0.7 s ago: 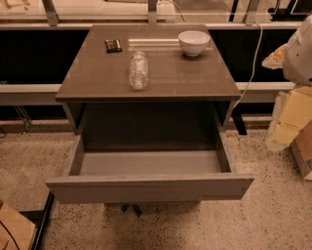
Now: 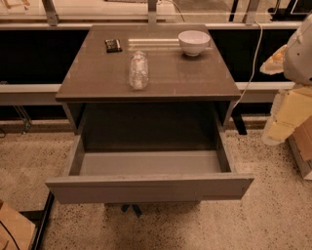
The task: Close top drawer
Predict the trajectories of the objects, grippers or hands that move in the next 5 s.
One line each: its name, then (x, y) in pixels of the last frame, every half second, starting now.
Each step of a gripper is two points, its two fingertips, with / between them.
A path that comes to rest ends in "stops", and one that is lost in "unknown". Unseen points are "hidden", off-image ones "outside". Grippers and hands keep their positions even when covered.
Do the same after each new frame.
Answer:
grey top drawer: (150, 154) (150, 154) (150, 154) (150, 154) (150, 154) (150, 154) (150, 154) (150, 154) (150, 152) (150, 149) (150, 145)
robot gripper with yellow fingers: (261, 70)/(269, 142) (260, 97)/(265, 136) (258, 125)/(261, 131) (249, 134)/(252, 141) (242, 150)/(244, 157) (237, 155)/(239, 162) (222, 173)/(224, 180) (212, 185)/(214, 192) (209, 189)/(211, 196) (207, 187)/(209, 194) (203, 182)/(205, 188)

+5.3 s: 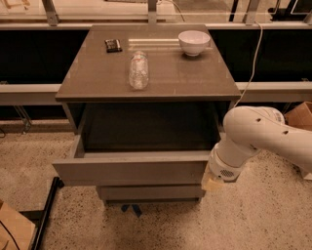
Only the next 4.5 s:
grey top drawer: (150, 145) (150, 140) (150, 139) (150, 138) (149, 135) (149, 132) (149, 129) (148, 126) stops
robot gripper with yellow fingers: (203, 181)/(205, 188) (198, 173)/(200, 180) (195, 170)/(197, 177) (194, 164)/(196, 170) (192, 157)/(194, 162) (190, 149)/(192, 154) (189, 141)/(190, 145) (186, 139)/(188, 143) (185, 138)/(186, 143) (185, 132)/(189, 160)

